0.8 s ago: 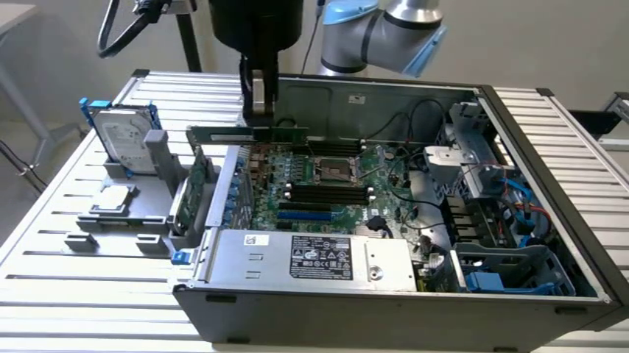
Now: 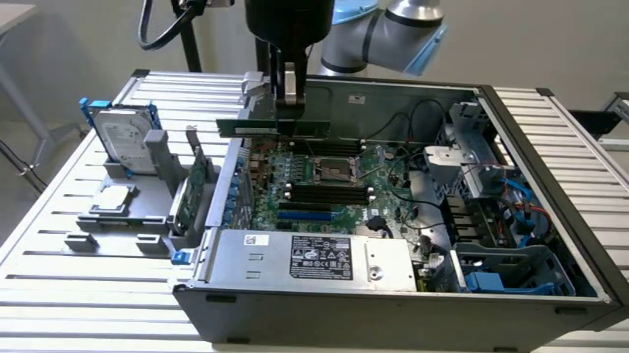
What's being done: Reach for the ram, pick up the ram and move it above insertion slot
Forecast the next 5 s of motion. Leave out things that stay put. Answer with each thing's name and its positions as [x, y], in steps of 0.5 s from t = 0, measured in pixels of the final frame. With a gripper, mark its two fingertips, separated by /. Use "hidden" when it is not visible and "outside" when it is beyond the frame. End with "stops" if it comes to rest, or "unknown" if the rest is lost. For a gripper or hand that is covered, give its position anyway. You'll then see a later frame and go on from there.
green RAM stick: [273, 128] [284, 122] [296, 117] [308, 112] [314, 112] [321, 112] [327, 112] [334, 113] stops
gripper: [290, 128]/[290, 131] [301, 123]/[301, 125] [311, 117]/[312, 119] [323, 112]/[323, 114] [334, 109]/[334, 111] [341, 109]/[341, 111] [346, 112]/[346, 113] stops

